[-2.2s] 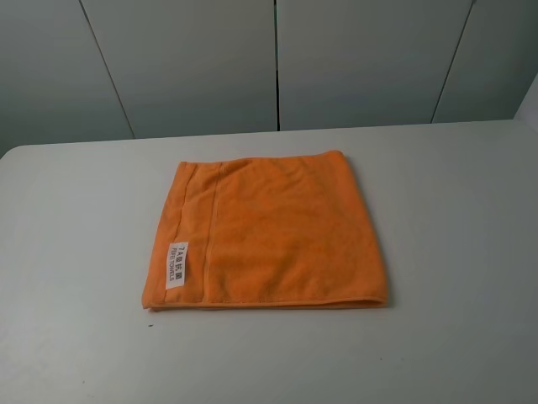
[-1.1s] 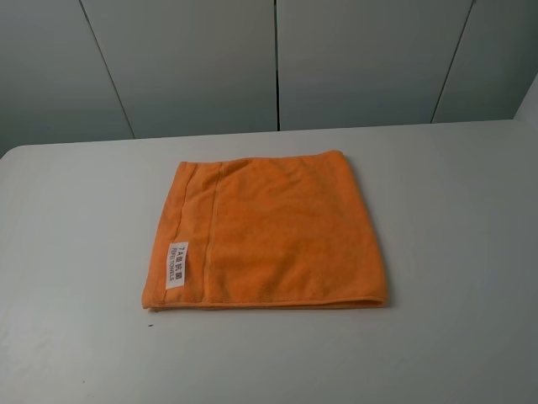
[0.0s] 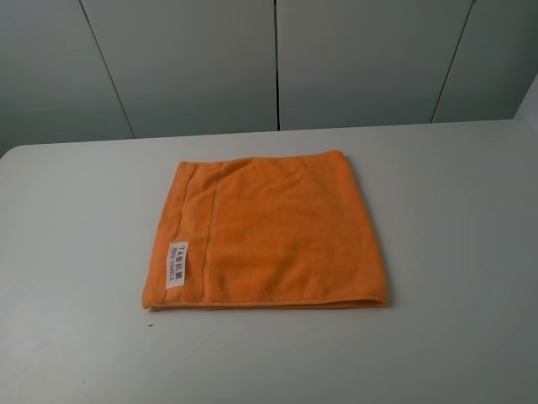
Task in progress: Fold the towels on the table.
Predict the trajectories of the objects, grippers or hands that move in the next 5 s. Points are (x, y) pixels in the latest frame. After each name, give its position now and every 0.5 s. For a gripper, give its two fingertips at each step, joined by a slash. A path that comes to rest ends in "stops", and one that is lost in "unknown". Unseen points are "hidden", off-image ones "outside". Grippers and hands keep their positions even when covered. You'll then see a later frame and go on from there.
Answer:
left gripper: outside (2, 295)/(32, 242) (46, 301)/(71, 241) (91, 308)/(109, 240) (128, 314)/(142, 242) (142, 318)/(155, 250) (151, 327)/(163, 261) (152, 334)/(166, 269) (153, 334)/(169, 271) (155, 336)/(171, 274) (156, 336)/(172, 274)
right gripper: outside (535, 286)/(527, 226) (481, 290)/(471, 224) (426, 294)/(414, 221) (380, 303)/(366, 226) (361, 321)/(348, 247) (349, 321)/(338, 251) (348, 342)/(336, 273) (350, 338)/(339, 272) (348, 337)/(338, 273) (345, 336)/(336, 274)

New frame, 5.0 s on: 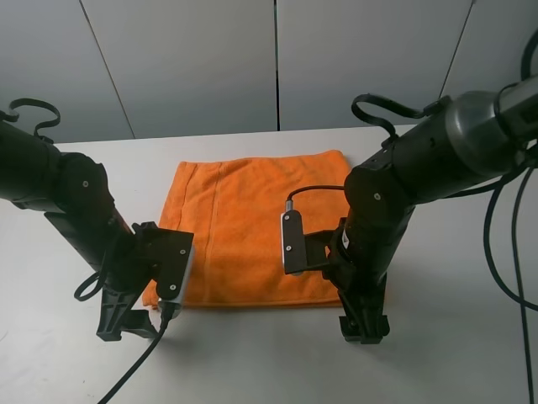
orange towel: (266, 231) (266, 234) (266, 237) (265, 235) (262, 226) (258, 216) (254, 209) (249, 203) (244, 196) (244, 190) (249, 193)
left gripper: (156, 336)/(172, 274) (166, 313)/(172, 288) (171, 300)/(172, 294) (170, 295)/(171, 290) (162, 282)/(163, 277) (156, 260)/(156, 255) (156, 229)/(155, 224) (151, 203)/(149, 198) (143, 186)/(141, 181) (148, 172)/(146, 168) (163, 170)/(162, 165)
right gripper: (345, 336)/(336, 274) (339, 323)/(334, 288) (333, 306)/(331, 291) (335, 290)/(334, 284) (345, 274)/(344, 268) (348, 240)/(347, 234) (344, 195)/(343, 189) (331, 169)/(330, 164) (317, 164)/(316, 159) (317, 157)/(316, 152) (321, 167)/(320, 162)

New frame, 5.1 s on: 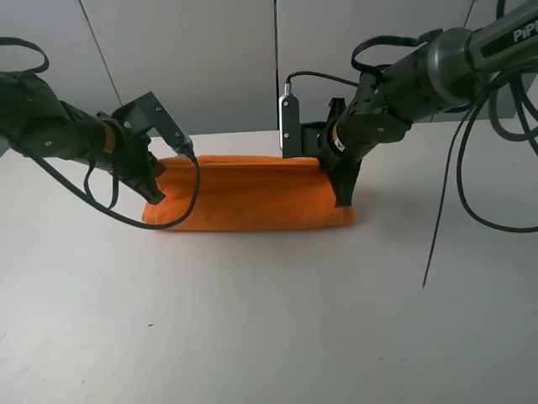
orange towel: (250, 194) (249, 195) (254, 195) (262, 194) stops
left gripper: (166, 169)/(164, 165) (164, 171)/(162, 167) (162, 178)/(155, 160) (159, 179)/(142, 142) (143, 165)/(143, 146) (139, 178)/(168, 175) (144, 189)/(183, 194) (143, 199)/(183, 202) stops
right gripper: (322, 168)/(321, 163) (324, 172)/(323, 167) (331, 182)/(328, 162) (343, 187)/(339, 143) (346, 182)/(341, 147) (368, 188)/(338, 168) (387, 190)/(338, 175) (382, 198)/(334, 180) (382, 199)/(335, 178) (373, 211)/(327, 191) (364, 208)/(316, 190)

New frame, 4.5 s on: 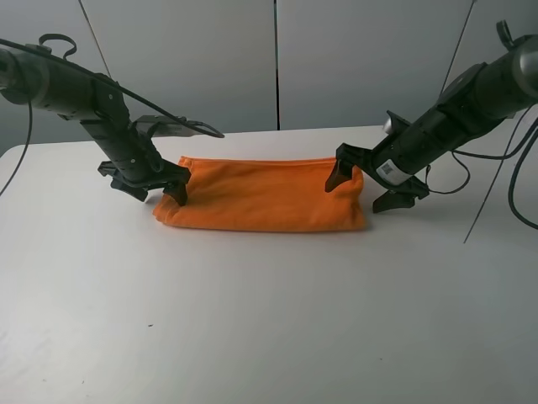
orange towel: (262, 194) (262, 195) (262, 195) (261, 195) (260, 196) (257, 197) (255, 198) (251, 196) (240, 193) (225, 191) (214, 193)
right gripper: (373, 211)/(327, 191) (364, 208)/(316, 190) (357, 205)/(307, 189) (355, 204)/(305, 188) (351, 204)/(305, 190) (335, 206)/(313, 201) (324, 207)/(317, 208) (315, 193)/(307, 194) (291, 176)/(283, 176) (256, 170)/(249, 170) (236, 170)/(229, 170)

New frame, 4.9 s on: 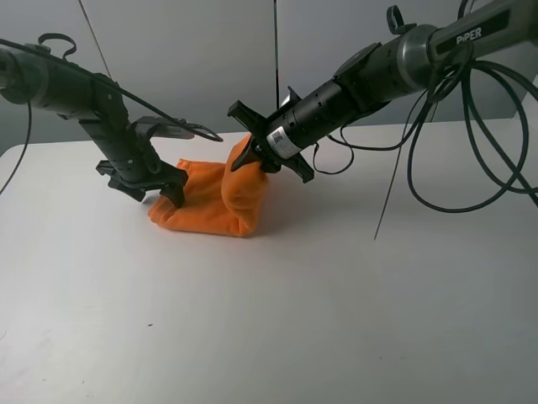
orange towel: (215, 193) (211, 194) (208, 196) (208, 196) (207, 196) stops
left gripper: (140, 201)/(180, 207) (141, 200)/(181, 205) (141, 199)/(182, 204) (139, 194)/(179, 199) (114, 154)/(158, 158) (86, 106)/(135, 107) (78, 83)/(128, 83) (68, 64)/(120, 65) (61, 53)/(115, 54) (60, 53)/(114, 55) (48, 45)/(105, 46)
right gripper: (240, 170)/(232, 170) (226, 169)/(219, 168) (217, 173)/(210, 172) (215, 183)/(208, 183) (219, 185)/(204, 182) (230, 188)/(177, 166) (197, 193)/(147, 165) (188, 172)/(137, 149) (178, 171)/(126, 154) (171, 196)/(121, 185) (188, 191)/(138, 183)

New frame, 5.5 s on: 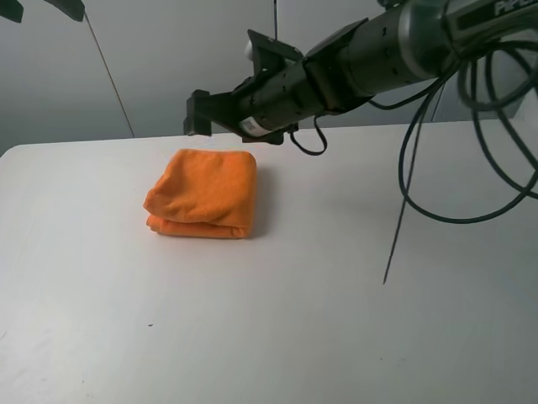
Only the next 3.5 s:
left gripper: (19, 22)/(82, 21) (0, 61)/(27, 62) outside outside outside outside outside outside
right gripper: (241, 141)/(186, 134) (438, 95)/(372, 82) outside outside outside outside outside outside

